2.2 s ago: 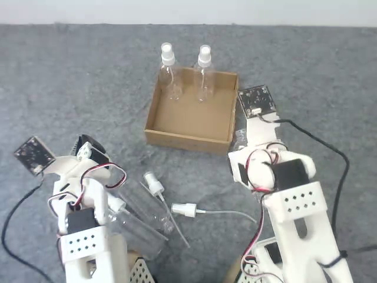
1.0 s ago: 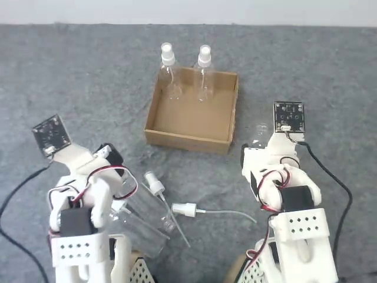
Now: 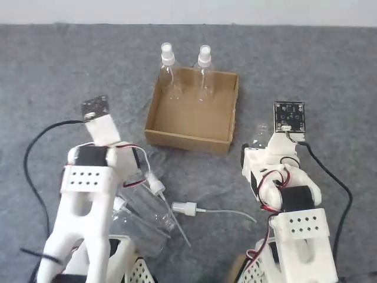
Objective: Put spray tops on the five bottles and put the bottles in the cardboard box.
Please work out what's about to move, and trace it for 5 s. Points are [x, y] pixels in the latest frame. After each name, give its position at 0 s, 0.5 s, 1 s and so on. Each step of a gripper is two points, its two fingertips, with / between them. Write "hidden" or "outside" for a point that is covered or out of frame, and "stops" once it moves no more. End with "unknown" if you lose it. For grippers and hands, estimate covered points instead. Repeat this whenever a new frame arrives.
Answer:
clear plastic bottle: [260, 149] [260, 149] [260, 149] [259, 151] [259, 151] [259, 151] [259, 151] [258, 151] [255, 151] [252, 153] [248, 155]
white spray top with tube: [164, 202] [164, 202] [164, 202] [166, 202] [162, 202] [163, 194] [165, 181] [162, 166] [155, 150] [151, 139] [147, 133]
clear plastic bottle: [147, 206] [147, 206] [147, 206] [145, 209] [141, 206] [139, 204] stops
white spray top with tube: [133, 215] [133, 215] [133, 215] [126, 218] stops
left gripper: [123, 169]/[138, 164] [140, 178]/[157, 174] [145, 181]/[162, 177] [147, 186]/[163, 182] [150, 182]/[162, 180] [152, 172]/[163, 170] [152, 157]/[163, 154] [147, 143]/[159, 138] [139, 128]/[152, 122] [134, 118]/[147, 111] [129, 114]/[141, 106]
right gripper: [244, 144]/[273, 145] [244, 144]/[273, 145] [244, 144]/[273, 145] [244, 147]/[272, 147] [244, 147]/[272, 147] [244, 147]/[272, 147] [244, 147]/[272, 147] [242, 148]/[270, 147] [239, 149]/[267, 147] [236, 150]/[264, 147] [232, 152]/[260, 147]

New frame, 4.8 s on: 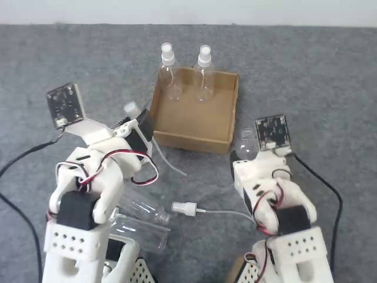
clear plastic bottle: [249, 154] [247, 157] [241, 160] [235, 162] [230, 165] [227, 165] [224, 166] [224, 166] [224, 166] [224, 165] [221, 163]
white spray top with tube: [151, 136] [141, 129] [138, 119] [134, 109] [135, 101] [154, 101] [169, 104] [179, 114] [195, 129] [198, 136] [199, 137]
left gripper: [134, 116]/[147, 108] [121, 110]/[133, 103] [116, 101]/[129, 93] [111, 91]/[126, 83] [111, 83]/[127, 75] [132, 81]/[148, 74] [149, 84]/[165, 78] [160, 94]/[176, 87] [178, 107]/[194, 103] [180, 117]/[196, 112] [180, 118]/[196, 113]
right gripper: [233, 151]/[261, 146] [230, 153]/[259, 147] [225, 156]/[251, 148] [219, 159]/[244, 149] [214, 163]/[238, 150] [210, 165]/[234, 150] [208, 167]/[232, 150] [208, 167]/[232, 150] [208, 167]/[232, 150] [207, 165]/[231, 148] [203, 162]/[229, 145]

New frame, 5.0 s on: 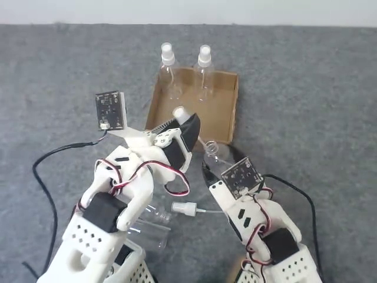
white spray top with tube: [199, 137] [206, 148] [208, 150] [214, 155] [217, 159] [216, 158] [215, 157] [215, 156] [214, 154] [223, 164] [224, 165]
left gripper: [180, 118]/[196, 113] [189, 127]/[205, 123] [192, 130]/[207, 127] [199, 135]/[216, 134] [199, 141]/[223, 145] [189, 144]/[221, 152] [181, 142]/[213, 148] [170, 132]/[202, 133] [160, 122]/[190, 118] [203, 138]/[230, 147] [195, 137]/[224, 147]

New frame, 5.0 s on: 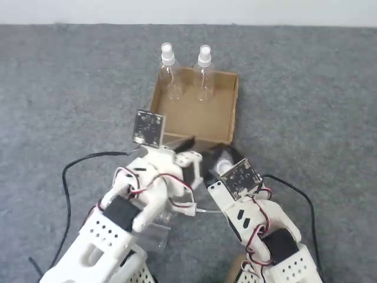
clear plastic bottle: [221, 160] [227, 157] [226, 159] [227, 157] [235, 147] [233, 137] [232, 127] [230, 115] [225, 100] [219, 87] [221, 85]
white spray top with tube: [224, 165] [231, 161] [230, 163] [231, 162] [240, 154] [238, 144] [237, 133] [235, 121] [229, 105] [223, 89] [224, 81]
left gripper: [195, 137]/[224, 147] [145, 115]/[167, 115] [105, 119]/[109, 119] [100, 129]/[105, 129] [95, 125]/[99, 124] stops
right gripper: [203, 160]/[229, 145] [211, 156]/[235, 142] [211, 158]/[233, 144] [212, 156]/[235, 142] [218, 144]/[244, 131] [216, 133]/[243, 120] [214, 122]/[241, 109] [212, 111]/[239, 98] [207, 97]/[234, 84] [203, 84]/[229, 72] [206, 79]/[232, 72]

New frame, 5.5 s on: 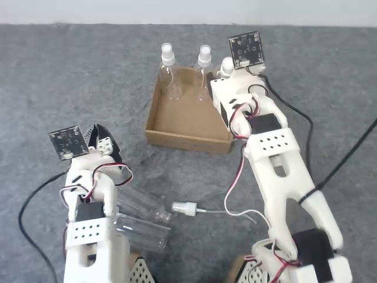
right gripper: [209, 74]/[235, 72] [207, 77]/[233, 74] [209, 83]/[234, 79] [210, 86]/[236, 82] [211, 88]/[240, 83] [209, 90]/[239, 84] [205, 94]/[234, 87] [206, 97]/[235, 90] [208, 101]/[236, 94] [209, 104]/[237, 97] [211, 102]/[238, 96]

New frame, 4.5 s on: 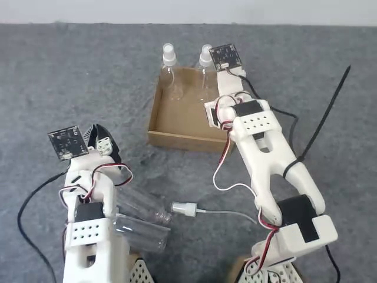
left gripper: [94, 124]/[98, 124] [94, 124]/[98, 124] [94, 124]/[98, 124] [94, 124]/[98, 124] [94, 124]/[98, 124] [94, 124]/[98, 124] [94, 124]/[98, 124] [94, 124]/[98, 124] [63, 132]/[71, 126] [34, 140]/[47, 129] [34, 140]/[47, 129]
right gripper: [209, 104]/[237, 97] [211, 102]/[238, 96] [212, 100]/[239, 94] [213, 102]/[241, 96] [210, 101]/[233, 94] [203, 105]/[222, 98] [196, 111]/[210, 105] [189, 117]/[199, 112] [171, 146]/[177, 142] [148, 179]/[151, 176] [137, 202]/[140, 198]

